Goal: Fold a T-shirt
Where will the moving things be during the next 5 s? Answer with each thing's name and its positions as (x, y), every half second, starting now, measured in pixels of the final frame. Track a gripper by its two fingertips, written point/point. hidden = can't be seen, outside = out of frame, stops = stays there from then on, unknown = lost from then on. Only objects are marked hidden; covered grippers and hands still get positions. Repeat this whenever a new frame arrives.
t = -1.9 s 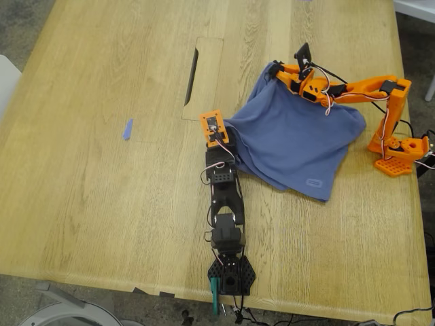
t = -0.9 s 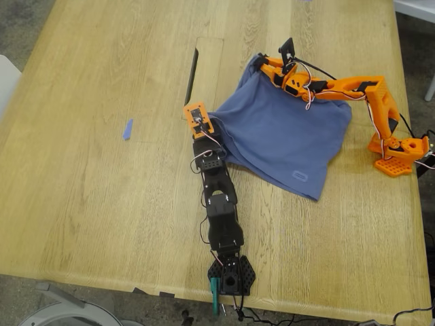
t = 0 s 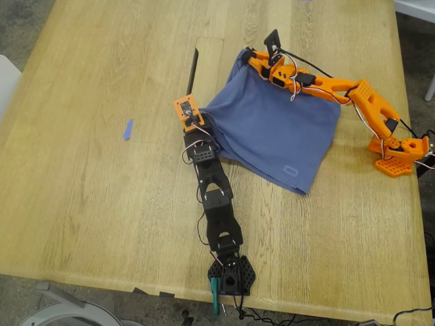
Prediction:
blue T-shirt: (273, 122) (271, 121) (271, 122) (272, 123) (274, 124) (276, 125) (280, 129) (285, 131) (289, 134) (291, 136) (293, 139)
left gripper: (200, 110)/(197, 111) (200, 109)/(196, 111) (201, 111)/(198, 113) (205, 114)/(202, 115) (209, 117)/(205, 118) (214, 120)/(211, 121) (224, 126)/(221, 126) (233, 130)/(230, 130) (251, 136)/(248, 135) (264, 143)/(261, 142) (276, 149)/(273, 148)
right gripper: (246, 49)/(243, 56) (245, 48)/(241, 56) (250, 51)/(247, 58) (257, 55)/(254, 61) (263, 57)/(261, 63) (272, 57)/(271, 63) (282, 64)/(282, 69) (289, 67)/(290, 72) (297, 72)/(299, 77) (306, 80)/(309, 84) (316, 88)/(319, 92)

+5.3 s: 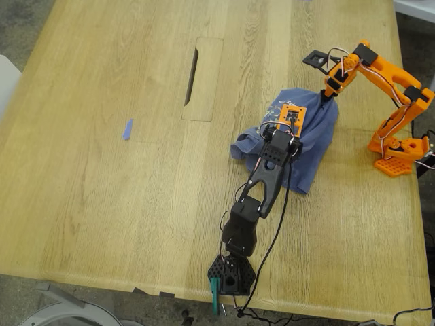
blue T-shirt: (294, 140) (295, 141) (296, 142) (296, 144) (296, 145) (297, 146) (297, 146) (297, 146) (297, 147) (298, 151) (299, 153)
left gripper: (283, 153)/(280, 152) (296, 162)/(293, 160) (304, 168)/(300, 166) (301, 173)/(297, 171) (297, 179)/(293, 177) (296, 180)/(292, 178) (296, 180)/(287, 176) (298, 181)/(266, 167) (307, 182)/(265, 164) (317, 178)/(276, 158) (319, 169)/(284, 149)
right gripper: (322, 93)/(326, 97) (330, 100)/(333, 105) (336, 106)/(339, 111) (338, 109)/(341, 113) (338, 113)/(341, 117) (339, 115)/(342, 120) (341, 118)/(341, 124) (341, 120)/(336, 131) (342, 121)/(338, 131) (339, 117)/(339, 123) (333, 112)/(335, 117)

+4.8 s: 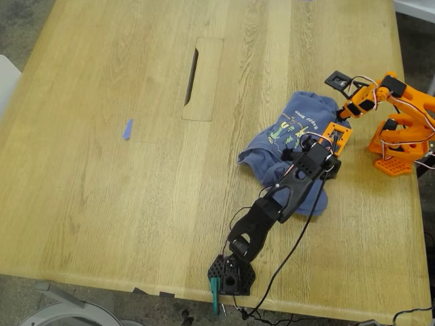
left gripper: (322, 175)/(283, 155) (315, 160)/(285, 141) (289, 151)/(269, 141) (268, 152)/(258, 147) (254, 151)/(248, 149) (249, 148)/(244, 147) (252, 148)/(248, 147) (267, 154)/(262, 152) (281, 159)/(277, 157) (271, 156)/(266, 155) (256, 153)/(252, 152)
right gripper: (337, 114)/(339, 119) (326, 109)/(328, 113) (304, 118)/(306, 123) (304, 128)/(306, 133) (322, 132)/(324, 137) (330, 121)/(332, 126) (329, 117)/(331, 121) (313, 123)/(315, 128) (296, 130)/(298, 134) (310, 130)/(312, 134) (329, 130)/(331, 135)

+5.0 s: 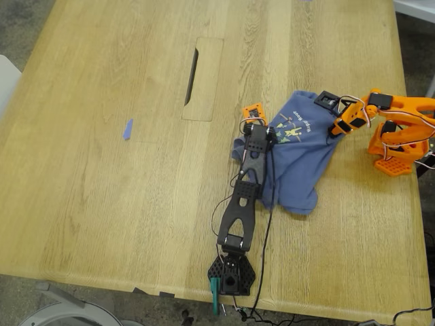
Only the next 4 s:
left gripper: (256, 153)/(252, 152) (239, 151)/(235, 151) (235, 150)/(230, 150) (217, 141)/(212, 142) (184, 172)/(180, 175) (183, 209)/(181, 212) (183, 218)/(182, 221) (186, 229)/(185, 233) (183, 246)/(183, 249)
right gripper: (329, 130)/(331, 135) (338, 130)/(340, 134) (347, 124)/(349, 130) (355, 117)/(357, 123) (364, 112)/(364, 117) (369, 111)/(368, 116) (371, 112)/(370, 118) (375, 112)/(374, 117) (387, 111)/(384, 115)

